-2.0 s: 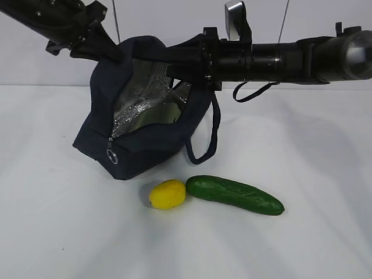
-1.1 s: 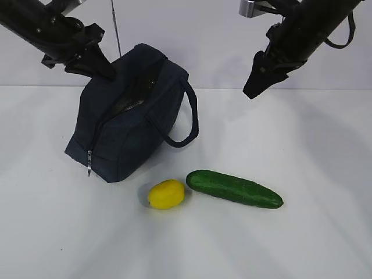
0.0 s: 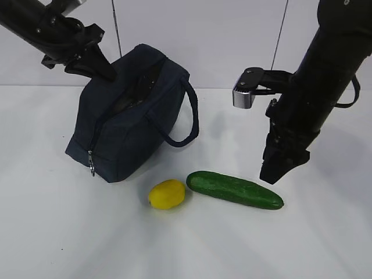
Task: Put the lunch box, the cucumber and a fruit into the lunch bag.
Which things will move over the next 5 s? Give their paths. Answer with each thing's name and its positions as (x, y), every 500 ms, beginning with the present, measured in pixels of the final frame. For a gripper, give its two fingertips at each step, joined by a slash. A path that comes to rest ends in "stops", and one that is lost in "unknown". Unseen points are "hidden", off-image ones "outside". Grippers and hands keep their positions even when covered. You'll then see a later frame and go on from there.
green cucumber: (234, 189) (235, 189) (235, 189) (235, 189) (234, 192) (233, 193) (234, 174) (235, 151) (235, 126) (216, 91) (178, 90)
robot's right gripper: (263, 180)/(264, 162) (241, 189)/(246, 170) (231, 191)/(237, 172) (231, 200)/(236, 181) (231, 199)/(235, 183) (231, 196)/(234, 185) (231, 195)/(234, 185) (232, 178)/(235, 169) (229, 122)/(238, 117) (200, 68)/(213, 71) (145, 41)/(155, 54)

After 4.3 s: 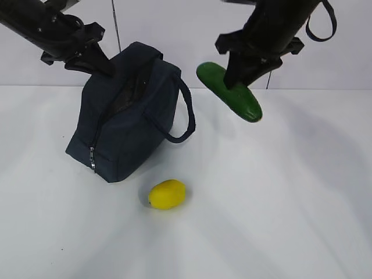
navy lunch bag: (126, 113) (126, 113) (126, 113) (130, 109) (134, 107) (132, 108) (131, 109) stops
green cucumber: (230, 92) (192, 90) (153, 89) (145, 77) (148, 76) hidden hidden hidden hidden hidden hidden
robot's left gripper: (118, 75)/(119, 74) (118, 74)/(119, 74) (119, 72)/(120, 72) (121, 70)/(122, 70) (126, 68)/(127, 67) (132, 70)/(133, 69) (130, 71)/(131, 71) (128, 74)/(129, 73) stops
robot's right gripper: (223, 86)/(235, 85) (152, 37)/(164, 49) (141, 72)/(150, 84) (146, 67)/(154, 78) (146, 72)/(153, 82) (136, 78)/(144, 86) (120, 75)/(134, 88) (135, 77)/(146, 93) (174, 62)/(186, 63) (235, 41)/(248, 32) (294, 56)/(308, 45)

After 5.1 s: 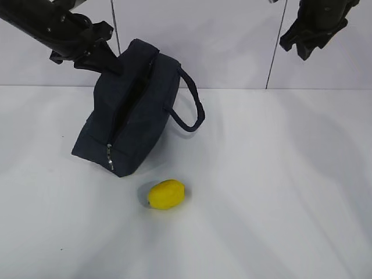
navy lunch bag: (128, 109) (127, 109) (123, 110) (118, 111) stops
robot's left gripper: (127, 73)/(128, 72) (126, 74)/(127, 73) (122, 77)/(123, 76) (106, 78)/(107, 77) stops
robot's right gripper: (297, 56)/(311, 45) (253, 86)/(273, 77) (218, 154)/(234, 146) (235, 147)/(251, 137) (256, 212)/(266, 195) (220, 183)/(218, 155) (196, 203)/(188, 175) (177, 197)/(172, 170) (169, 193)/(167, 164) (165, 201)/(162, 170) (166, 209)/(163, 178)

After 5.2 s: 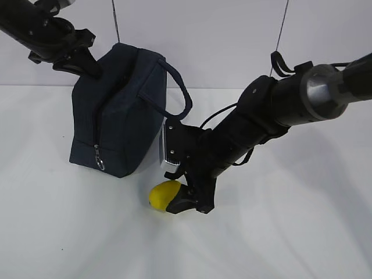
yellow lemon: (167, 195) (167, 195) (165, 195) (164, 196) (163, 196) (153, 171) (127, 118) (133, 65) (130, 51) (129, 64) (128, 80)
robot's right gripper: (166, 212)/(163, 181) (166, 209)/(164, 180) (166, 209)/(164, 180) (164, 210)/(163, 185) (164, 207)/(163, 186) (156, 188)/(156, 166) (113, 121)/(124, 105) (120, 67)/(138, 63) (123, 50)/(141, 47) (119, 65)/(136, 63) (122, 88)/(137, 83)

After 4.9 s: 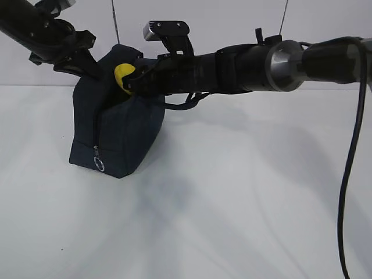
yellow lemon: (128, 78) (128, 88) (128, 89) hidden hidden hidden hidden hidden hidden hidden hidden
robot's left gripper: (106, 77)/(107, 77) (110, 73)/(111, 73) (113, 74)/(114, 73) (112, 73)/(113, 72) (108, 71)/(109, 71) (105, 74)/(106, 73) stops
robot's right gripper: (121, 86)/(137, 81) (124, 97)/(138, 89) (123, 97)/(138, 89) (118, 106)/(141, 93) (120, 113)/(136, 94) (120, 74)/(146, 71) (151, 71)/(179, 79) (149, 69)/(177, 84) (135, 76)/(159, 95) (129, 74)/(151, 93) (134, 84)/(135, 84)

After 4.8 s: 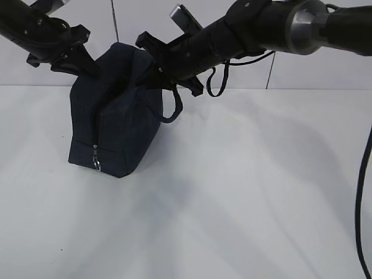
navy lunch bag: (116, 110) (118, 110) (141, 108) (158, 94) (156, 102) (183, 128) (192, 142) (189, 147) (178, 142) (172, 143) (169, 144)
green cucumber: hidden hidden hidden hidden (154, 106) (181, 129) (190, 142) (189, 147) (180, 142) (170, 139) hidden
yellow lemon: hidden hidden hidden hidden hidden (180, 176) (182, 185) (179, 189) (169, 186) hidden hidden
robot's left gripper: (104, 76)/(105, 75) (105, 76)/(106, 76) (122, 75)/(123, 74) (139, 53)/(140, 53) (129, 69)/(130, 69) (159, 101)/(161, 101) (166, 117)/(167, 117) (165, 117)/(166, 117) (147, 112)/(149, 112) (144, 117)/(146, 117) (136, 111)/(138, 112)
robot's right gripper: (135, 83)/(137, 85) (139, 86)/(140, 86) (162, 77)/(163, 77) (189, 52)/(190, 52) (194, 68)/(195, 68) (223, 100)/(225, 100) (238, 123)/(239, 123) (233, 125)/(235, 125) (216, 124)/(217, 123) (199, 123)/(201, 122) (195, 124)/(196, 124)

